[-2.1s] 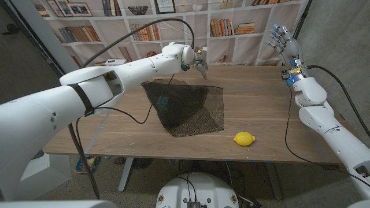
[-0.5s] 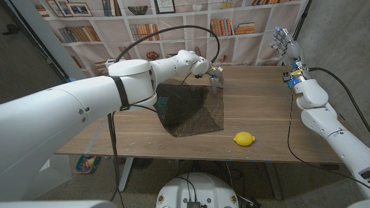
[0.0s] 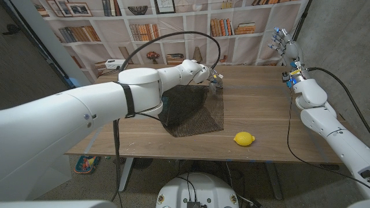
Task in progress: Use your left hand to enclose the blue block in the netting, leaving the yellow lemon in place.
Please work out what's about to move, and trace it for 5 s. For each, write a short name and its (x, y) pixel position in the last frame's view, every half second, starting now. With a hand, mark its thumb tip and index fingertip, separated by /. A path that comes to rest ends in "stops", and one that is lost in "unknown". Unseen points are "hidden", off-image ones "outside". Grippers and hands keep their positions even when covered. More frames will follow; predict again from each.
black mesh netting: (187, 106) (187, 106) (187, 106) (186, 106) (186, 106) (185, 106) (184, 106) (182, 106) (179, 106) (175, 105) (171, 105)
left robot hand: (214, 94)/(221, 88) (214, 97)/(220, 91) (213, 95)/(218, 91) (211, 94)/(216, 91) (209, 91)/(214, 89) (205, 87)/(210, 85) (200, 83)/(204, 82) (191, 83)/(194, 79) (180, 79)/(181, 74) (170, 78)/(166, 72) (162, 80)/(156, 75)

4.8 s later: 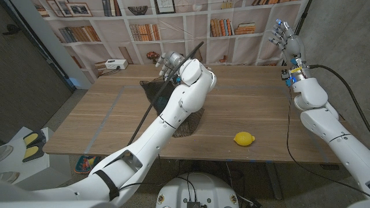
black mesh netting: (173, 105) (167, 105) (163, 107) (159, 108) (157, 110) stops
left robot hand: (165, 80)/(161, 75) (156, 81)/(150, 76) (145, 89)/(135, 83) (134, 96)/(120, 89) (124, 104)/(102, 94) (135, 102)/(115, 91) (145, 93)/(130, 79) (155, 91)/(143, 77) (157, 88)/(148, 75) (149, 82)/(140, 72) (141, 77)/(132, 70)
right robot hand: (280, 63)/(269, 39) (278, 62)/(266, 39) (277, 61)/(264, 38) (275, 60)/(262, 38) (275, 60)/(261, 37) (276, 61)/(263, 39) (277, 62)/(264, 41) stops

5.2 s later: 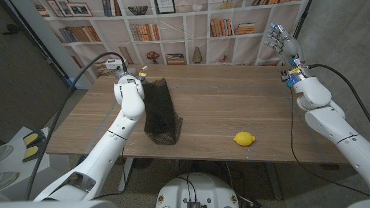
black mesh netting: (160, 112) (160, 112) (160, 112) (160, 112) (160, 111) (162, 110) (164, 109) (168, 108) (169, 111) (170, 116) (166, 119)
left robot hand: (138, 75)/(129, 69) (142, 81)/(131, 75) (146, 86)/(135, 81) (149, 89)/(139, 86) (153, 89)/(145, 86) (159, 84)/(152, 80) (165, 79)/(159, 74) (173, 77)/(168, 72) (182, 83)/(179, 76) (193, 96)/(191, 89) (186, 102)/(181, 96)

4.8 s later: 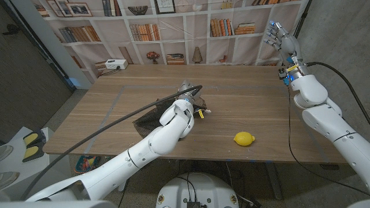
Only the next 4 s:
black mesh netting: (170, 118) (160, 121) (160, 126) (162, 128) (164, 129) stops
left robot hand: (193, 102)/(190, 95) (176, 102)/(168, 97) (177, 110)/(169, 107) (182, 111)/(173, 107) (188, 112)/(178, 106) (193, 105)/(182, 96) (197, 90)/(185, 77) (192, 71)/(181, 57) (180, 52)/(170, 41)
right robot hand: (276, 62)/(264, 41) (276, 61)/(264, 40) (275, 61)/(262, 39) (274, 60)/(262, 38) (273, 60)/(261, 38) (273, 60)/(260, 38) (272, 60)/(259, 39) (270, 62)/(258, 42) (269, 65)/(256, 46)

